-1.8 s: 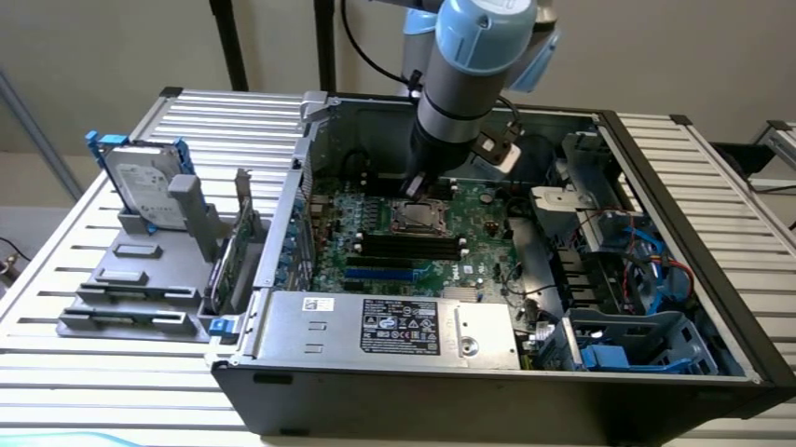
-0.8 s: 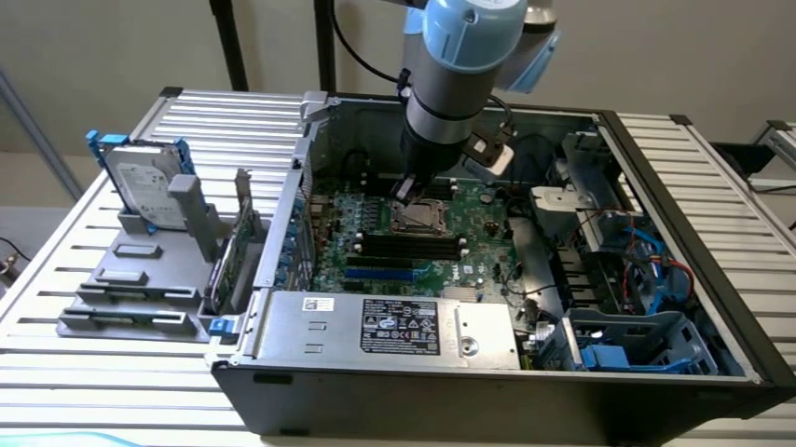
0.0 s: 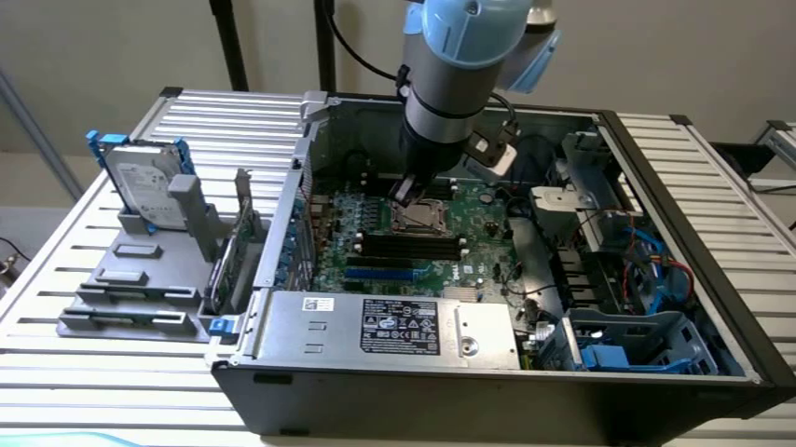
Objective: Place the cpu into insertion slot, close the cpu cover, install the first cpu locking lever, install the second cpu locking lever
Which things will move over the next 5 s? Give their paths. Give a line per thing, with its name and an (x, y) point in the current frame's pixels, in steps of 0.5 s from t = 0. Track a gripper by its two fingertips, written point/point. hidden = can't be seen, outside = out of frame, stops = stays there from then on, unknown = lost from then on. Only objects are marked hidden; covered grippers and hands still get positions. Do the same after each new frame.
gripper: (414, 203)/(414, 203) (413, 206)/(413, 206) (410, 209)/(411, 209) (406, 212)/(407, 212) (405, 216)/(405, 216) (402, 217)/(402, 217) (398, 218)/(398, 218) (396, 220)/(396, 220) (391, 221)/(392, 221) (389, 224)/(389, 224) (387, 228)/(387, 228)

